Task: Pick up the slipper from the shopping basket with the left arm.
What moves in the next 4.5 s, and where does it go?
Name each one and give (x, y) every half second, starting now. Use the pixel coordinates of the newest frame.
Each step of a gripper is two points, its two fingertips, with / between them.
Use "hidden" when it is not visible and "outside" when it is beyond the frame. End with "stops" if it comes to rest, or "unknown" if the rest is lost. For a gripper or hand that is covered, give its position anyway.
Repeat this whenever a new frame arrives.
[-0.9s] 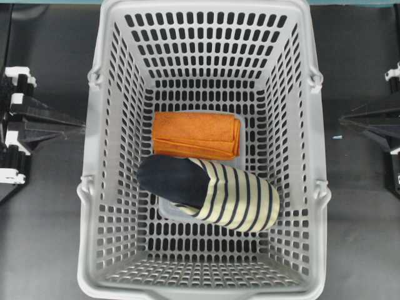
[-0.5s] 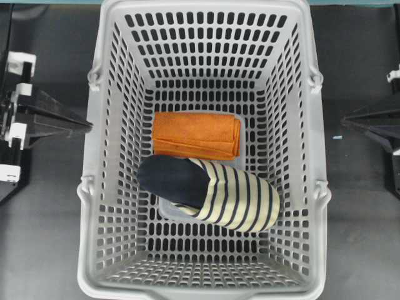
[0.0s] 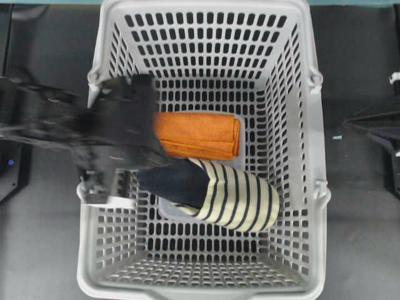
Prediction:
striped slipper: (209, 194) (209, 194) (209, 194) (209, 194) (200, 193) (201, 182) (202, 171) (203, 165) stops
robot's left gripper: (175, 157)/(174, 162) (236, 169)/(230, 203) (236, 176)/(225, 224) (226, 187)/(219, 217) (222, 190)/(221, 196) (233, 165)/(232, 173) (235, 154)/(234, 161) (237, 158)/(236, 166) stops
robot's right gripper: (358, 129)/(357, 119) (367, 127)/(366, 117) (368, 131)/(367, 121) (367, 133)/(365, 123) (366, 133)/(365, 123) (368, 133)/(366, 123) (371, 132)/(369, 122) stops

